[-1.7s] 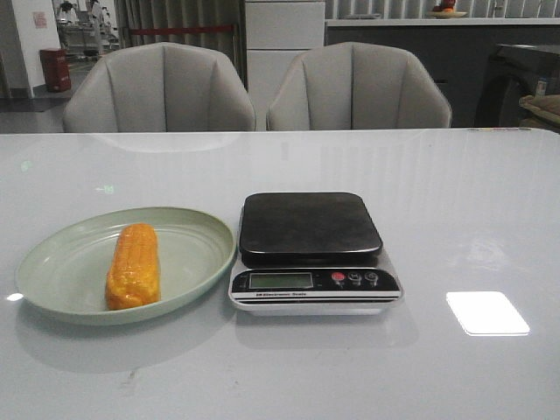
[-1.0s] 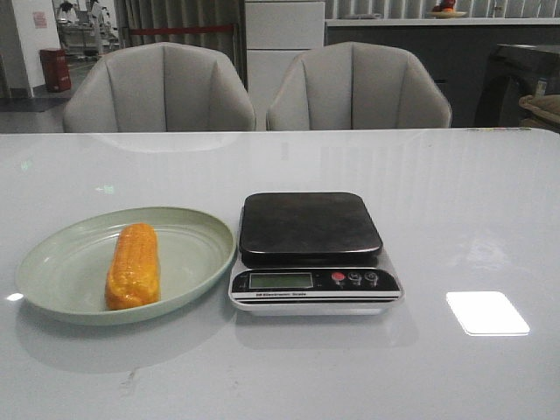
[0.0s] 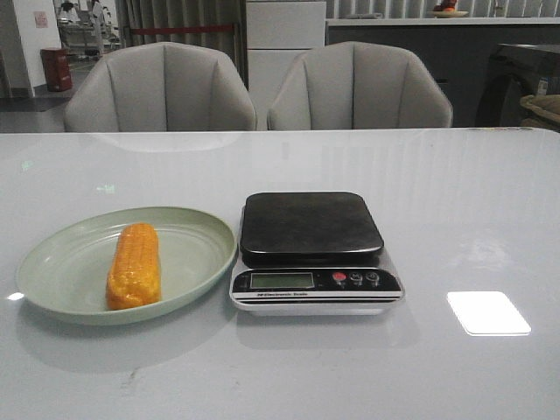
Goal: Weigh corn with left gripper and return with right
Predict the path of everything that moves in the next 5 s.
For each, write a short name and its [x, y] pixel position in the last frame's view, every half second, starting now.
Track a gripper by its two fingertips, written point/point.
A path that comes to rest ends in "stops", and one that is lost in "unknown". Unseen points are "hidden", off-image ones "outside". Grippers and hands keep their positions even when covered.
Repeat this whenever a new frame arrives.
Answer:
orange corn cob: [133, 267] [133, 267] [133, 267] [133, 267] [133, 267] [134, 269] [197, 221] [280, 156] [303, 188] [319, 212] [320, 220]
robot's left gripper: outside outside outside outside [76, 180]/[136, 179] [126, 272]/[181, 273] [176, 224]/[206, 223] [280, 176]/[311, 171] [292, 214]/[331, 207] [310, 211]/[354, 204] [235, 118]/[278, 106]

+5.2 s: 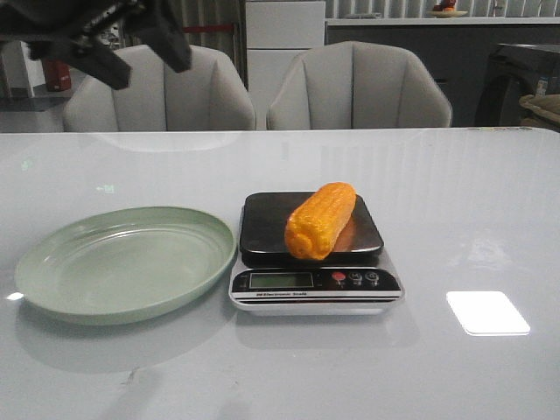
orange corn cob: [320, 220] [320, 220] [320, 220] [320, 220] [320, 220] [320, 220] [320, 220] [320, 220] [320, 220] [320, 220] [274, 209]
robot's left gripper: [144, 80]/[190, 66] outside outside stops
robot's right gripper: outside outside outside outside outside outside outside [519, 101]/outside [349, 131]/[419, 139] [317, 171]/[383, 178] [288, 221]/[333, 229]

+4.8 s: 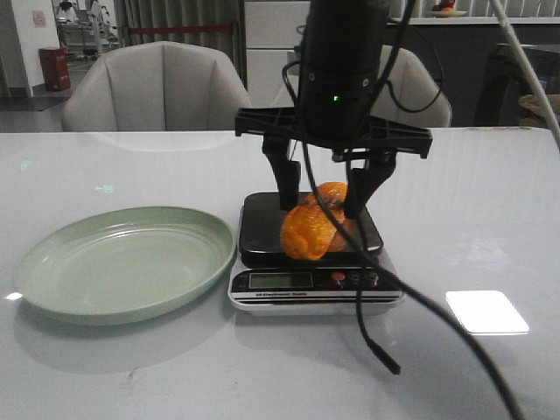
orange corn cob: [317, 221] [220, 193] [145, 221] [89, 267] [96, 265] [84, 268] [94, 266] [88, 268] stops
robot's right gripper: [295, 213]/[350, 223] [228, 187]/[272, 197] [115, 232]/[165, 241] [76, 238]/[144, 249] [175, 119]/[239, 131] outside/[398, 8] outside outside outside outside outside

